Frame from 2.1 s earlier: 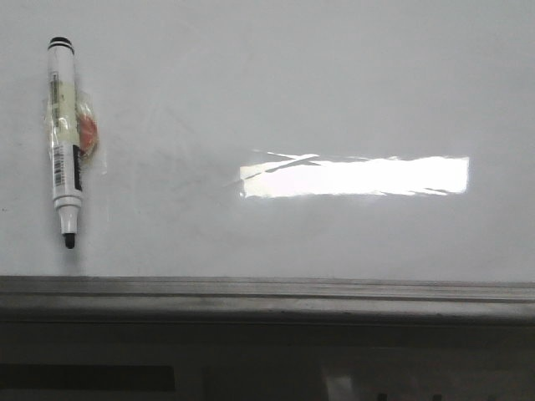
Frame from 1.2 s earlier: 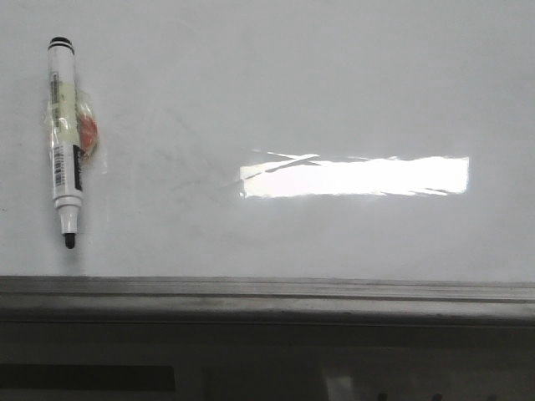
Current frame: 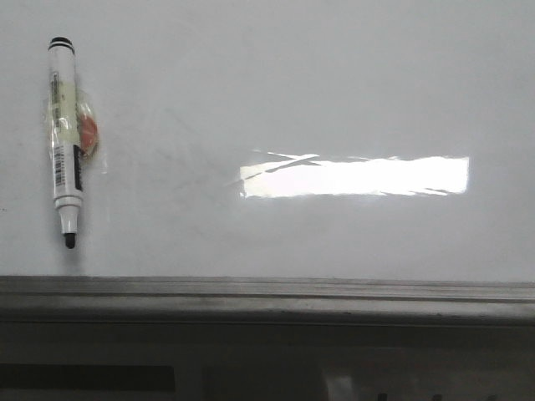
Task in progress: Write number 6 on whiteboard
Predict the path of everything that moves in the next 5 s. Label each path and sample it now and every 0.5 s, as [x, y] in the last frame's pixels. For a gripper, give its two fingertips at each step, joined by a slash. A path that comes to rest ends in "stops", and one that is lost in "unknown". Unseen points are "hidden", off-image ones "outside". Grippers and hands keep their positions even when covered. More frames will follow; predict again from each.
white marker with taped red magnet: [66, 140] [66, 140] [66, 140] [66, 140] [66, 140] [66, 140] [66, 140] [74, 138] [90, 140] [120, 145] [152, 120]
left gripper: outside outside outside outside outside outside [87, 150]/[70, 159] [90, 159]/[74, 163] [98, 177]/[84, 172] [120, 195]/[103, 184] [145, 188]/[127, 167]

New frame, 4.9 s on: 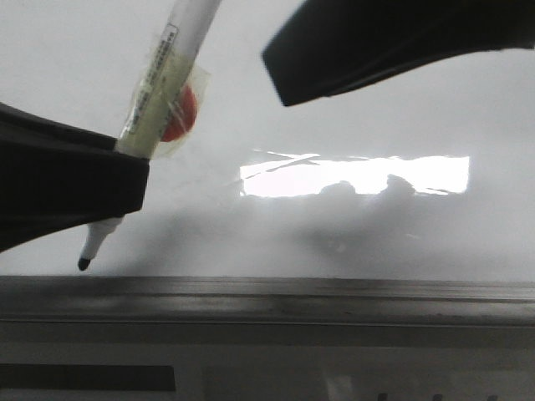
white marker with taped red magnet: [150, 115] [160, 140] [160, 134] [189, 113] [225, 42] [229, 14] [208, 36] [156, 49] [90, 49] [89, 52] [81, 71]
left gripper: [144, 184]/[125, 165] [152, 205]/[134, 176] [152, 205]/[135, 175] outside outside outside outside outside [82, 142]/[64, 110] [85, 156]/[62, 120] [78, 164]/[56, 137]
right gripper: [271, 67]/[291, 90] [153, 48]/[232, 58] [149, 70]/[206, 68] [187, 48]/[230, 51] outside outside outside [162, 0]/[198, 3] [99, 0]/[139, 0] [99, 0]/[139, 0] [117, 2]/[151, 3]

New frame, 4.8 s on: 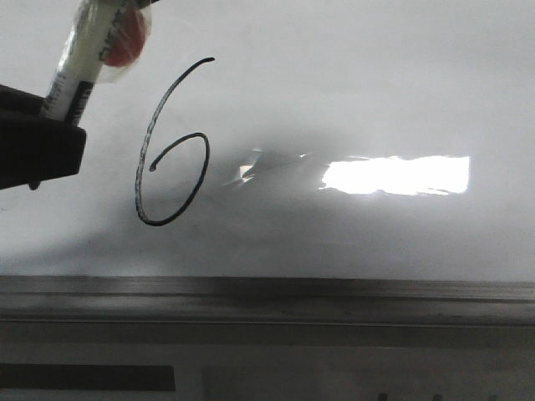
white marker with taped red magnet: [86, 50] [73, 103] [64, 145] stops
left gripper: [81, 151]/[57, 119] [74, 183]/[54, 165] [72, 209]/[54, 201] [90, 166]/[55, 192] outside outside outside outside outside outside outside
right gripper: [97, 0]/[137, 0] [148, 5]/[172, 8] [187, 8]/[200, 14] [186, 10]/[198, 16] outside outside outside outside outside outside outside

